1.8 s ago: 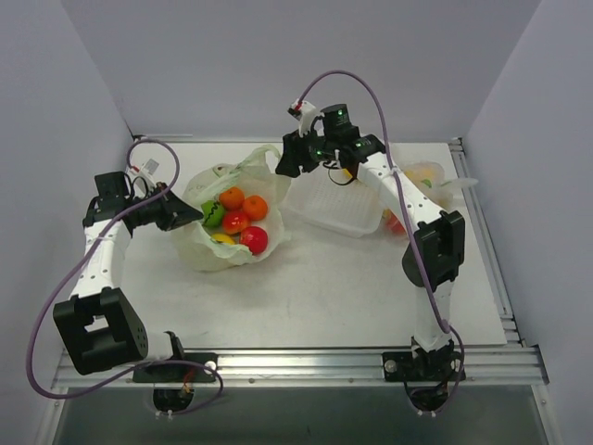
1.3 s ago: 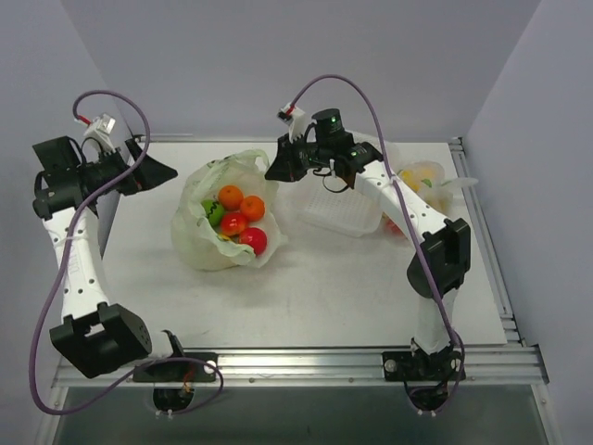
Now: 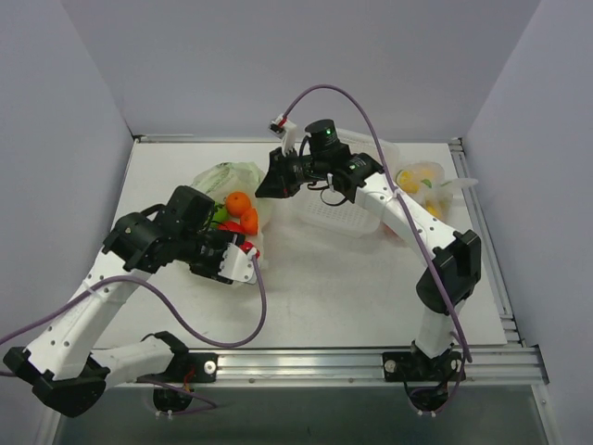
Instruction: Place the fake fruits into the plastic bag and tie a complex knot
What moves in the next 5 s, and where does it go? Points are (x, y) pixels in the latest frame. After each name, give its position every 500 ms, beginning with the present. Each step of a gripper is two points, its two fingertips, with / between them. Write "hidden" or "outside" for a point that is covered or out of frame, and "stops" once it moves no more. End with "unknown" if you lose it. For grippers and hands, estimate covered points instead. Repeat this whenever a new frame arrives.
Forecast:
pale green plastic bag of fake fruits: (229, 220) (229, 223) (229, 225) (229, 226) (241, 235) (274, 251) (301, 238) (310, 228) (304, 241) (302, 248) (300, 245)
robot's left gripper: (232, 248)/(226, 268) (238, 249)/(232, 264) (217, 253)/(212, 273) (221, 259)/(212, 277) (217, 270)/(217, 270) (176, 211)/(176, 211) (199, 184)/(199, 184) (207, 183)/(207, 183) (213, 226)/(213, 226) (217, 245)/(217, 245) (215, 246)/(215, 246)
robot's right gripper: (257, 194)/(258, 194) (259, 197)/(260, 196) (261, 201)/(262, 200) (261, 202)/(262, 201) (264, 203)/(265, 202) (331, 177)/(331, 176) (395, 175)/(396, 175) (400, 186)/(402, 186) (389, 228)/(390, 228) (384, 244)/(386, 245) (381, 238)/(382, 238)

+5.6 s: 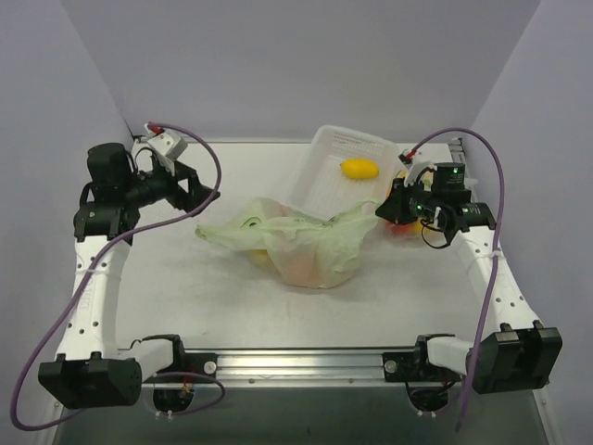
pale green plastic bag of fake fruits: (297, 242) (301, 245) (306, 249) (311, 253) (313, 258) (314, 257) (313, 256) stops
robot's left gripper: (200, 172)/(221, 192) (297, 218)/(300, 252) (304, 246)/(303, 255) (305, 252)/(305, 252) (303, 256)/(303, 256) (304, 252)/(304, 252) (308, 252)/(308, 252) (312, 259)/(312, 259) (307, 241)/(306, 263) (317, 231)/(327, 253) (330, 251)/(330, 251)
robot's right gripper: (378, 211)/(379, 211) (377, 215)/(378, 215) (375, 212)/(376, 211) (367, 206)/(390, 197) (367, 250)/(378, 223) (378, 275)/(386, 238) (352, 268)/(355, 237) (331, 241)/(334, 226) (339, 245)/(339, 244) (339, 240)/(339, 238) (344, 251)/(354, 227)

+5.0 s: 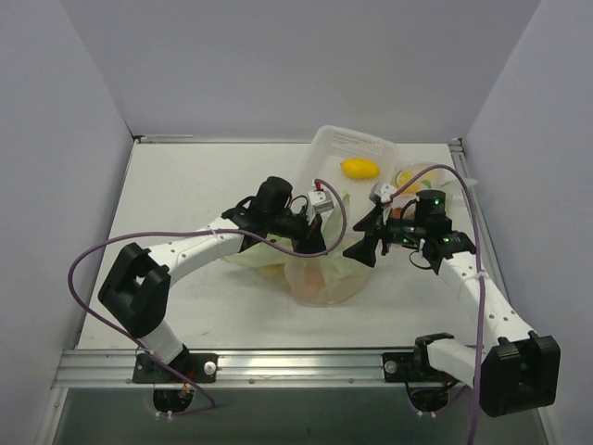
robot's left gripper: (330, 251)/(330, 251) (331, 253)/(331, 253) (335, 259)/(335, 259) (326, 239)/(328, 253) (243, 193)/(257, 215) (194, 241)/(212, 253) (204, 241)/(221, 230) (242, 263)/(258, 244) (246, 242)/(262, 225) (263, 216)/(263, 216) (263, 240)/(263, 240)
robot's right gripper: (344, 251)/(354, 227) (336, 267)/(340, 241) (329, 263)/(334, 240) (328, 255)/(329, 250) (331, 252)/(332, 250) (333, 248)/(334, 246) (326, 243)/(327, 241) (320, 249)/(321, 248) (319, 252)/(320, 250) (320, 255)/(321, 254) (326, 242)/(327, 241)

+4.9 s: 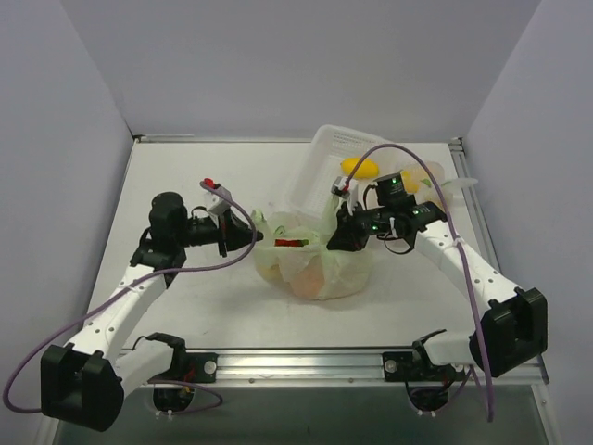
pale green plastic bag of fake fruits: (313, 256) (313, 262) (315, 265) (317, 265) (315, 266) stops
robot's left gripper: (263, 235)/(263, 235) (276, 266)/(276, 266) (299, 261)/(299, 261) (315, 265)/(315, 265) (319, 258)/(319, 258) (317, 261)/(317, 264) (304, 249)/(300, 265) (308, 260)/(308, 260) (323, 250)/(323, 250) (324, 250)/(324, 256) (295, 244)/(293, 263)
robot's right gripper: (327, 247)/(328, 245) (310, 262)/(310, 260) (319, 260)/(325, 243) (320, 252)/(321, 248) (319, 266)/(321, 252) (318, 261)/(319, 258) (319, 260)/(319, 258) (318, 260)/(319, 258) (317, 268)/(317, 254) (316, 266)/(316, 262) (322, 255)/(322, 254)

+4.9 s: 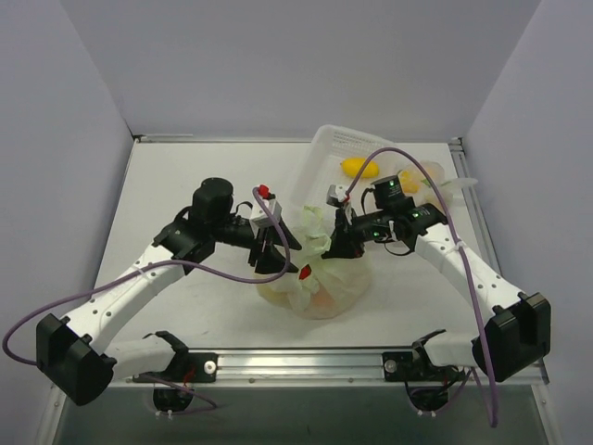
robot's left gripper: (302, 247)/(299, 268) (274, 238)/(279, 272) (282, 226)/(295, 259) (294, 240)/(309, 275) (276, 216)/(299, 244) (303, 249)/(303, 249) (321, 256)/(321, 256) (327, 251)/(327, 251) (325, 240)/(326, 245) (290, 223)/(293, 255) (280, 212)/(286, 230)
robot's right gripper: (322, 255)/(322, 254) (321, 255)/(321, 254) (321, 256)/(321, 255) (321, 257)/(321, 255) (321, 258)/(321, 256) (321, 260)/(322, 259) (320, 268)/(320, 255) (314, 270)/(312, 251) (304, 263)/(304, 258) (311, 250)/(311, 249) (309, 258)/(309, 257)

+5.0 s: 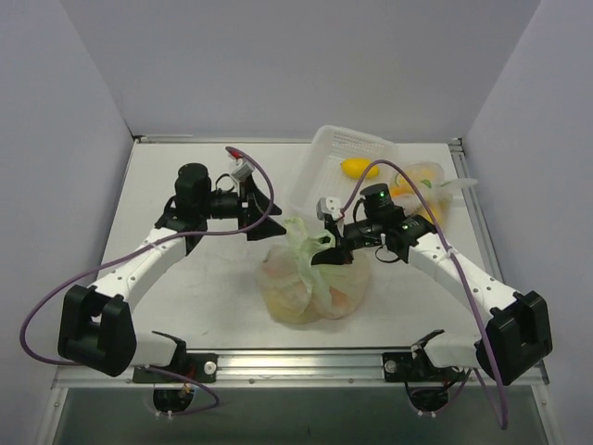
pale green plastic bag of fake fruits: (314, 275) (315, 279) (315, 281) (314, 273) (311, 251) (310, 246) (312, 259) (312, 265) stops
robot's left gripper: (282, 211)/(287, 229) (289, 216)/(289, 232) (296, 230)/(293, 243) (285, 210)/(285, 210) (298, 196)/(298, 196) (308, 207)/(308, 207) (288, 242)/(290, 244) (274, 214)/(283, 229) (279, 226)/(282, 234) (289, 238)/(289, 238) (317, 271)/(317, 271)
robot's right gripper: (309, 261)/(309, 259) (312, 269)/(311, 267) (314, 274)/(314, 271) (314, 252)/(314, 250) (307, 229)/(308, 229) (311, 237)/(312, 238) (312, 248)/(313, 249) (311, 246)/(312, 246) (309, 248)/(310, 248) (309, 243)/(310, 243) (312, 246)/(313, 246)

